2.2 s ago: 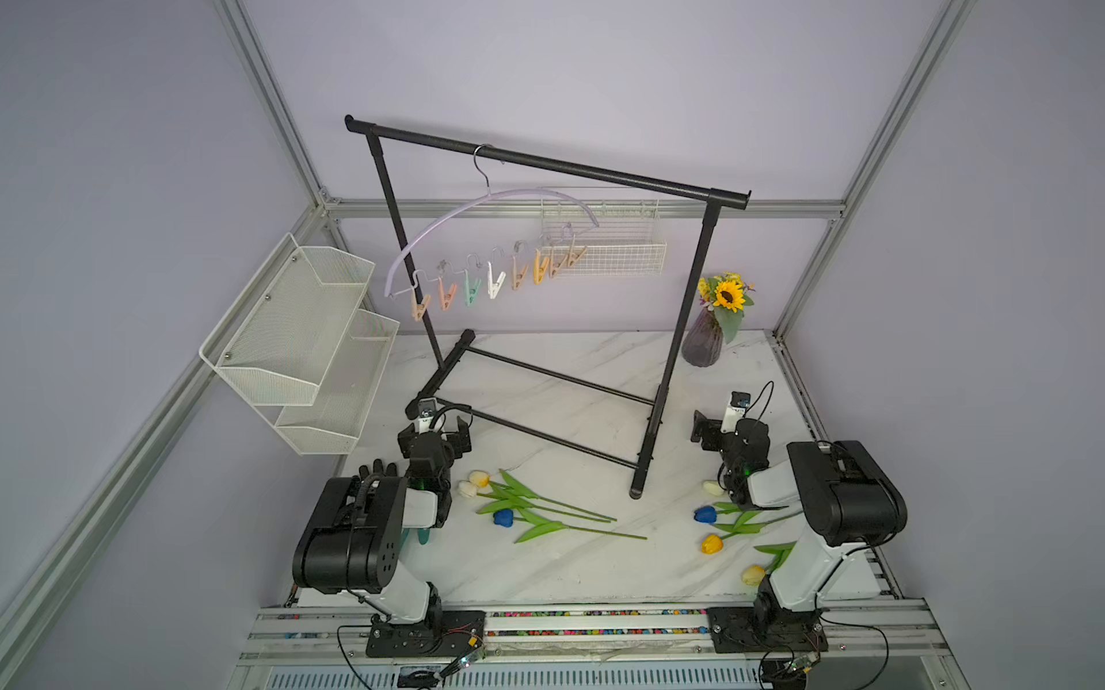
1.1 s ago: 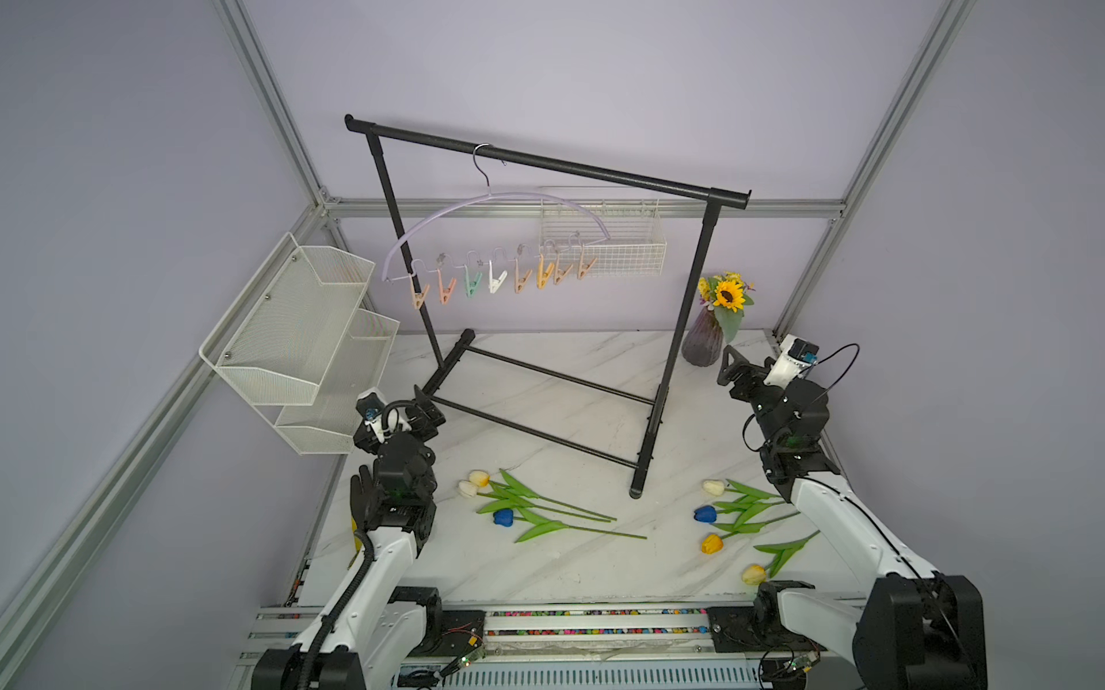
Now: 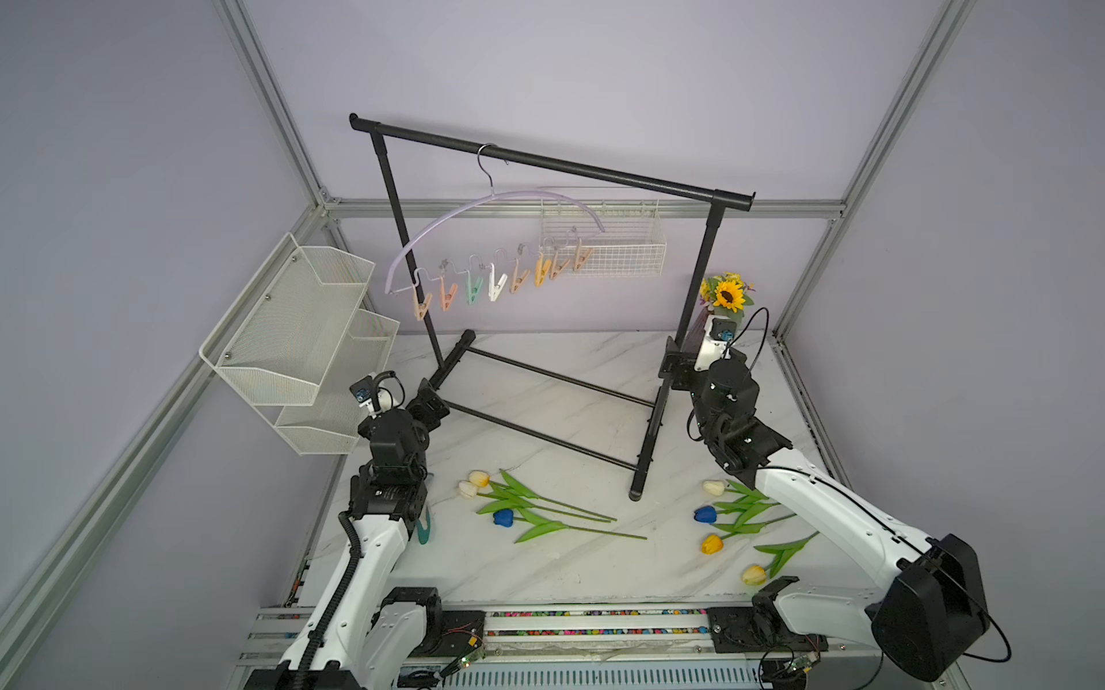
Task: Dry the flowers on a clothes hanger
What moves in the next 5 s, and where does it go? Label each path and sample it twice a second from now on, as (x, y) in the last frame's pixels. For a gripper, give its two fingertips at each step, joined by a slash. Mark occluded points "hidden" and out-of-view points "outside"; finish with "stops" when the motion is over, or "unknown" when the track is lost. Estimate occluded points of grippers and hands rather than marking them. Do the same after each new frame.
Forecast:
black clothes rack: (552, 307) (596, 310) (608, 310) (610, 309) (605, 306) (597, 304) (594, 304) (594, 304) (593, 304) (591, 312) (592, 322)
purple hanger with clothespins: (494, 243) (562, 256) (578, 255) (583, 255) (583, 253) (574, 260) (569, 266) (572, 267) (568, 263) (569, 270) (565, 278)
robot's left gripper: (383, 405)/(426, 381) (380, 350)/(428, 333) (443, 305)/(481, 307) (456, 272)/(484, 282) (466, 274)/(488, 286) (456, 281)/(480, 294) (441, 282)/(470, 294) (418, 284)/(455, 289) (434, 278)/(461, 282) (449, 286)/(473, 293) (443, 294)/(478, 303)
robot's right gripper: (672, 338)/(721, 343) (736, 336)/(784, 353) (740, 328)/(786, 344) (734, 324)/(773, 336) (721, 310)/(758, 321) (710, 313)/(745, 322) (703, 320)/(737, 328) (715, 319)/(757, 330) (713, 315)/(754, 325) (705, 321)/(740, 325) (710, 325)/(751, 329)

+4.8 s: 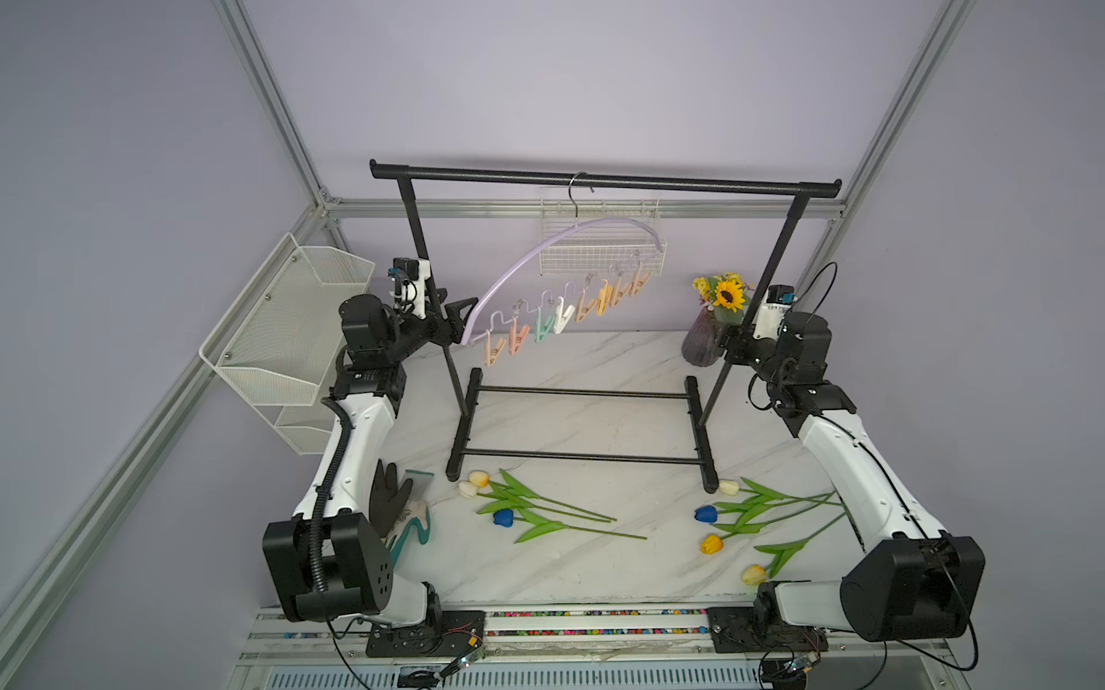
robot's left gripper: (449, 292)/(478, 301) (415, 296)/(460, 300) (408, 380)/(442, 367) (467, 450)/(492, 438) (534, 469)/(548, 469) (545, 468)/(553, 476) (547, 474)/(555, 489) (549, 491)/(554, 506) (551, 494)/(554, 500) (545, 484)/(546, 486) (544, 461)/(545, 462)
robot's right gripper: (711, 323)/(748, 327) (709, 332)/(752, 338) (714, 359)/(753, 371) (693, 397)/(719, 410) (629, 432)/(653, 436) stops

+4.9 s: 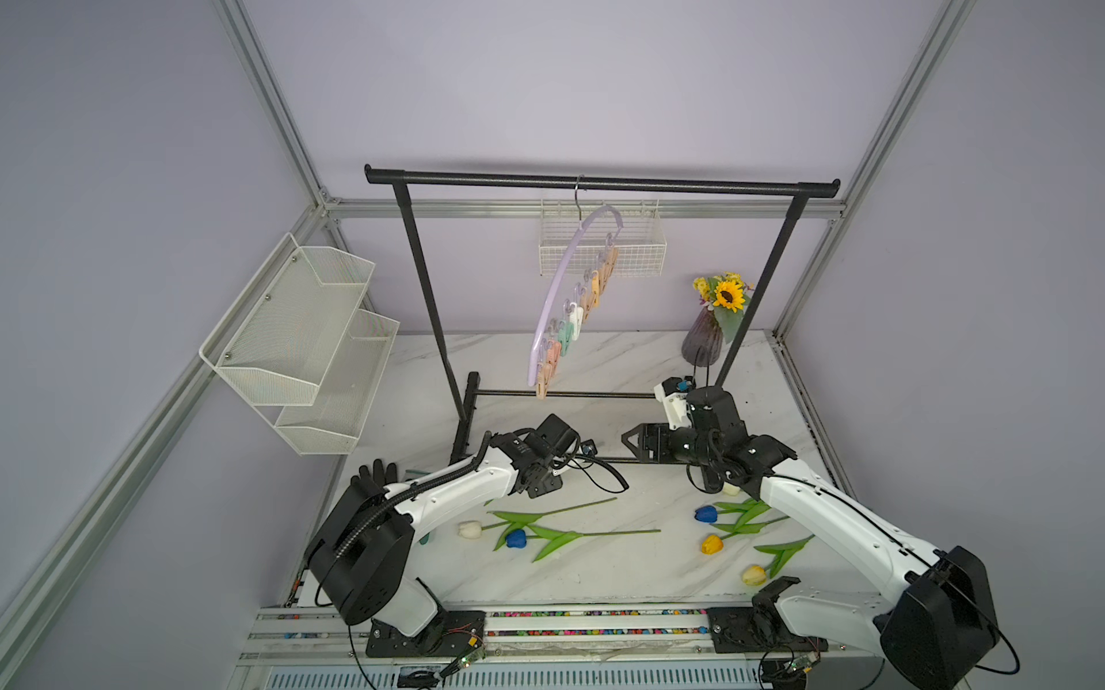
yellow tulip: (523, 481) (540, 471) (563, 459) (579, 452) (596, 446) (606, 445) (614, 426) (626, 381) (631, 348) (638, 324) (631, 306)
robot's left gripper: (543, 466)/(543, 468) (557, 444)/(558, 445) (574, 442)/(575, 443) (602, 432)/(603, 433) (609, 428)/(609, 429) (613, 431)/(614, 432) (593, 412)/(622, 450) (513, 360)/(559, 405) (407, 298)/(472, 315) (440, 298)/(489, 307) (494, 305)/(532, 325)
robot's right gripper: (622, 438)/(651, 437) (626, 422)/(651, 419) (621, 424)/(632, 410) (611, 426)/(613, 413) (611, 419)/(611, 412) (609, 415)/(610, 414) (615, 403)/(616, 402) (636, 345)/(638, 344) (633, 315)/(635, 314) (645, 298)/(647, 298) (633, 278)/(635, 278)

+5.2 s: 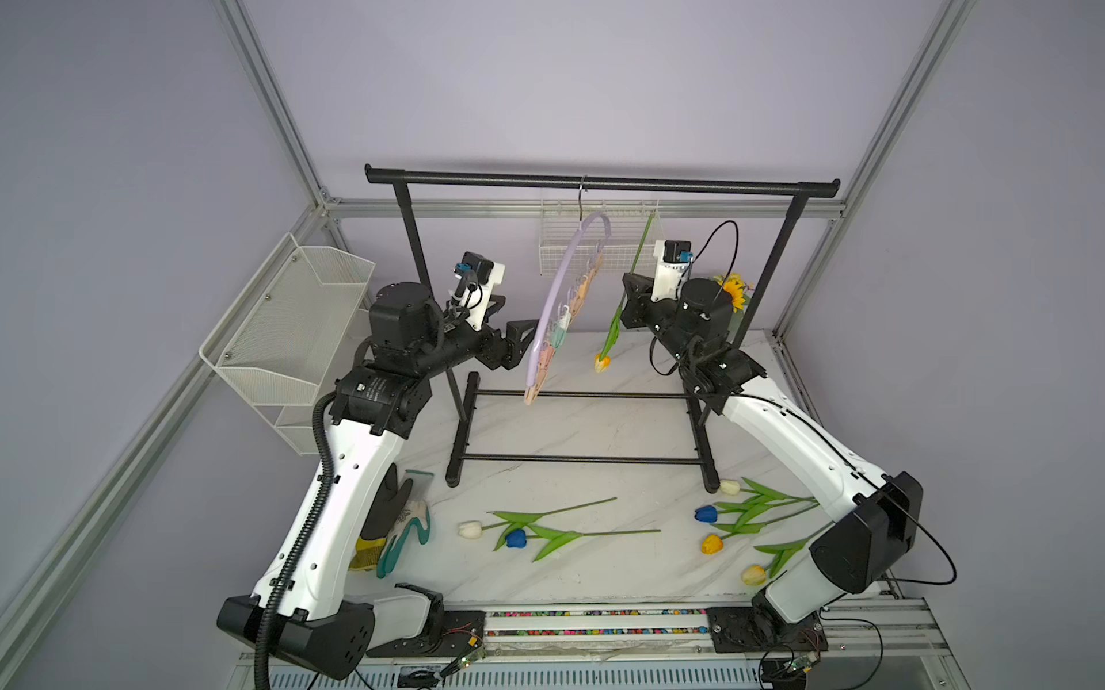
purple hanger with clothespins: (566, 295) (586, 291) (589, 289) (593, 286) (592, 288) (588, 291) (587, 292) (598, 287) (600, 285) (592, 288) (592, 290)
yellow tulip: (623, 300) (602, 293) (586, 283) (577, 277) (569, 276) (562, 275) (555, 275) (552, 277) (550, 282) stops
robot's left gripper: (507, 300)/(542, 323) (500, 277)/(537, 298) (509, 270)/(536, 282) (508, 258)/(529, 267) (522, 263)/(540, 270) (535, 264)/(551, 271) (540, 261)/(556, 269) stops
robot's right gripper: (624, 277)/(626, 277) (602, 265)/(604, 265) (585, 258)/(587, 257) (578, 250)/(580, 249) (562, 252)/(563, 251) (558, 248)/(560, 247) (554, 248)/(556, 248) (549, 253)/(550, 253) (547, 260)/(548, 260) stops

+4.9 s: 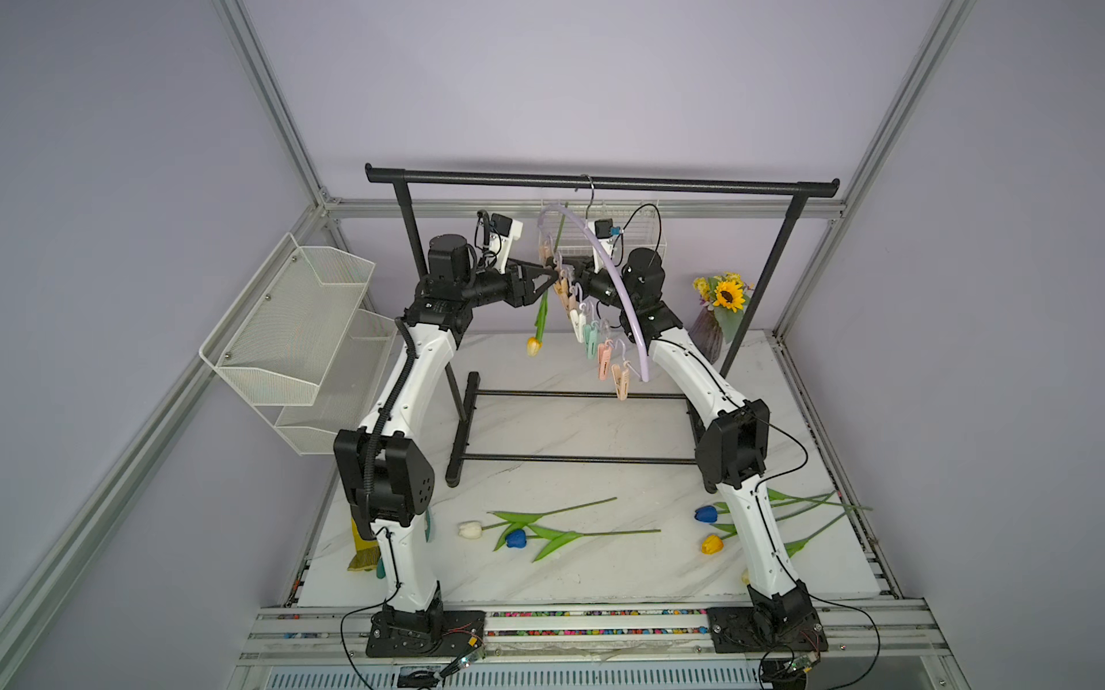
yellow tulip: (547, 285) (547, 285) (547, 285) (547, 285) (550, 288) (558, 297) (564, 323) (562, 335) (557, 339) stops
robot's right gripper: (545, 261)/(546, 261) (545, 262)/(546, 261) (545, 262)/(546, 261) (545, 262)/(546, 261) (545, 266)/(546, 265) (557, 270)/(558, 270) (570, 292)/(572, 292) (567, 308)/(568, 307) (560, 308)/(561, 308) stops

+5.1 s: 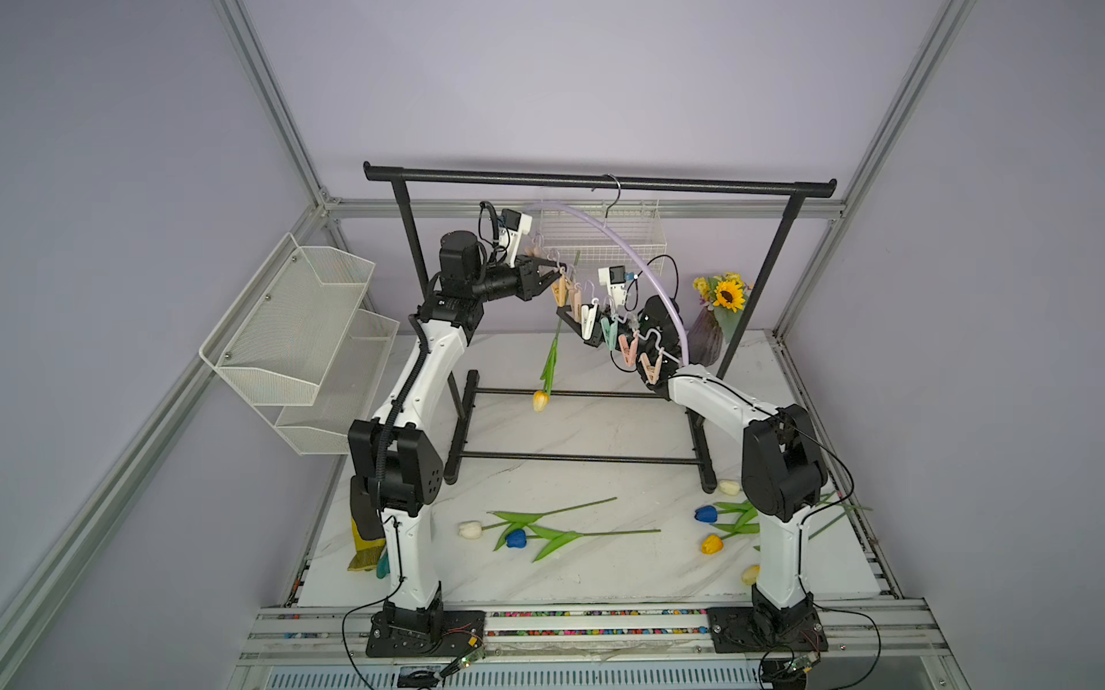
yellow tulip: (554, 343) (554, 345) (559, 347) (563, 349) (586, 351) (583, 348) (588, 347) stops
robot's left gripper: (562, 265)/(565, 266) (561, 264)/(566, 266) (558, 263)/(570, 267) (548, 278)/(567, 282) (532, 281)/(556, 286) (523, 320)/(546, 324) (530, 367)/(554, 369) (530, 410)/(556, 409) (548, 457)/(569, 460) (544, 502)/(563, 511) (539, 513)/(548, 520)
robot's right gripper: (557, 310)/(558, 310) (556, 312)/(557, 312) (556, 314)/(556, 314) (558, 315)/(559, 314) (562, 324)/(571, 321) (583, 337)/(600, 331) (609, 368)/(630, 365) (649, 402)/(673, 408) (656, 429)/(680, 440) stops

